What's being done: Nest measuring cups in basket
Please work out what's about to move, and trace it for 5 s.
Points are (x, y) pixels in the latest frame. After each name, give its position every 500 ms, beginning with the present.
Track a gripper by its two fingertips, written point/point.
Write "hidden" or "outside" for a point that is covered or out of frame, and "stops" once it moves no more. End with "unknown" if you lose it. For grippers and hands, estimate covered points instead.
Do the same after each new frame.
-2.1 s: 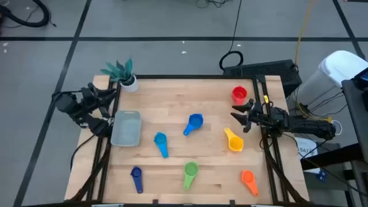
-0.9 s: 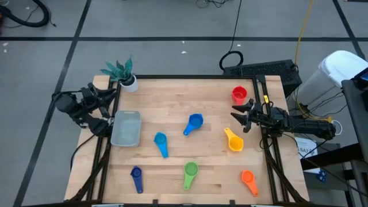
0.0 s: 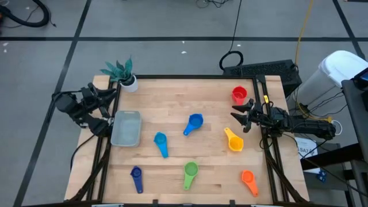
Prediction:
robot's left gripper: (117, 89)/(119, 92) (117, 89)/(119, 92) (117, 89)/(119, 92) (117, 89)/(119, 92) (129, 108)/(129, 112) (140, 118)/(140, 122) (137, 102)/(139, 105) (151, 105)/(152, 109) (162, 106)/(163, 110) (175, 104)/(176, 116) (192, 102)/(193, 113)
robot's right gripper: (230, 115)/(231, 109) (230, 115)/(231, 109) (231, 114)/(232, 108) (232, 112)/(233, 107) (233, 111)/(234, 105) (236, 108)/(236, 103) (242, 102)/(243, 95) (216, 104)/(218, 95) (223, 96)/(225, 88) (227, 97)/(230, 88) (240, 95)/(244, 87)

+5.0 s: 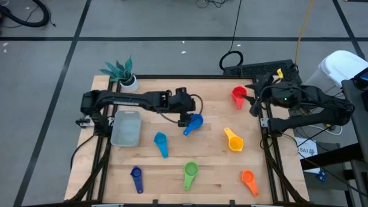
blue measuring cup: (194, 124) (194, 124) (194, 124) (194, 123) (193, 123) (193, 123) (191, 125) (187, 124) (182, 126) (177, 120) (173, 113)
robot's left gripper: (192, 102)/(193, 113) (195, 103)/(195, 112) (195, 109)/(195, 117) (194, 106)/(195, 115) (195, 113)/(195, 122) (192, 111)/(192, 120) (192, 112)/(193, 120) (190, 113)/(190, 119) (183, 117)/(183, 118) (177, 114)/(177, 114) (172, 105)/(172, 106)
robot's right gripper: (240, 95)/(244, 87) (241, 99)/(244, 92) (239, 101)/(243, 93) (238, 99)/(242, 91) (240, 100)/(244, 93) (239, 101)/(243, 94) (238, 101)/(242, 94) (237, 103)/(241, 96) (237, 106)/(241, 99) (238, 105)/(242, 99) (236, 108)/(240, 102)

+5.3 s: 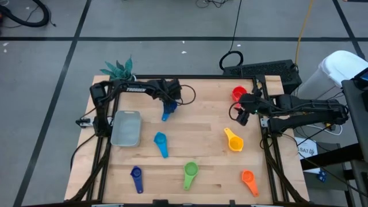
robot's left gripper: (171, 100)/(171, 101) (172, 102)/(173, 106) (171, 97)/(173, 105) (172, 89)/(174, 96) (184, 107)/(184, 116) (172, 115)/(173, 123) (157, 120)/(160, 127) (176, 134)/(177, 141) (177, 153)/(177, 160) (183, 158)/(183, 165) (185, 158)/(185, 165)
robot's right gripper: (234, 107)/(238, 101) (233, 105)/(236, 98) (232, 105)/(236, 98) (234, 104)/(238, 98) (234, 100)/(238, 95) (231, 97)/(235, 92) (231, 95)/(236, 90) (233, 98)/(237, 93) (232, 105)/(236, 99) (231, 108)/(234, 102) (230, 112)/(233, 106)

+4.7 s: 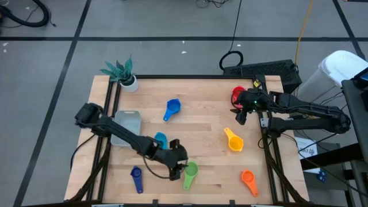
green measuring cup: (190, 174) (190, 174) (189, 174) (187, 174) (182, 169) (180, 155) (178, 148) (176, 141) stops
robot's left gripper: (187, 160)/(188, 167) (186, 157)/(186, 166) (187, 158)/(188, 167) (186, 158)/(188, 166) (184, 159)/(184, 160) (180, 140)/(180, 141) (180, 131)/(180, 132) (177, 126)/(179, 134) (168, 118)/(172, 127) (155, 125)/(160, 134) (150, 125)/(156, 134)
robot's right gripper: (230, 109)/(233, 103) (230, 112)/(233, 106) (230, 113)/(233, 107) (231, 113)/(233, 106) (231, 113)/(233, 106) (231, 113)/(233, 107) (232, 118)/(235, 112) stops

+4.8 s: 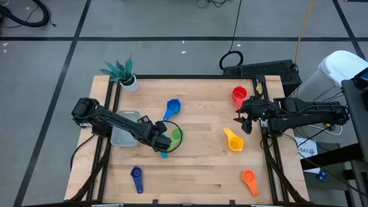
teal measuring cup: (161, 144) (161, 144) (161, 144) (160, 144) (159, 145) (158, 145) (162, 142) (170, 140) (175, 138) stops
robot's left gripper: (152, 126)/(157, 135) (154, 129)/(161, 136) (154, 130)/(160, 137) (153, 134)/(160, 141) (156, 136)/(157, 137) (159, 136)/(159, 136) (168, 132)/(168, 132) (175, 125)/(175, 125) (175, 128)/(175, 129) (174, 127)/(175, 130) (174, 125)/(175, 128)

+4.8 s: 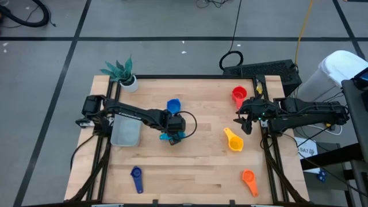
red measuring cup: (239, 96) (239, 96) (239, 96) (239, 96) (239, 96) (239, 96) (239, 96) (238, 97) (234, 102) (229, 107) (219, 115)
robot's left gripper: (174, 127)/(175, 130) (173, 113)/(174, 116) (173, 114)/(173, 117) (182, 124)/(183, 128) (183, 125)/(183, 129) (171, 124)/(172, 128) (169, 125)/(169, 129) stops
robot's right gripper: (234, 120)/(236, 114) (234, 118)/(236, 111) (234, 118)/(236, 112) (237, 112)/(240, 106) (231, 104)/(235, 99) (230, 97)/(235, 93) (233, 93)/(238, 89) (238, 93)/(238, 93) (237, 98)/(237, 98) (227, 105)/(227, 105) (213, 115)/(213, 115)

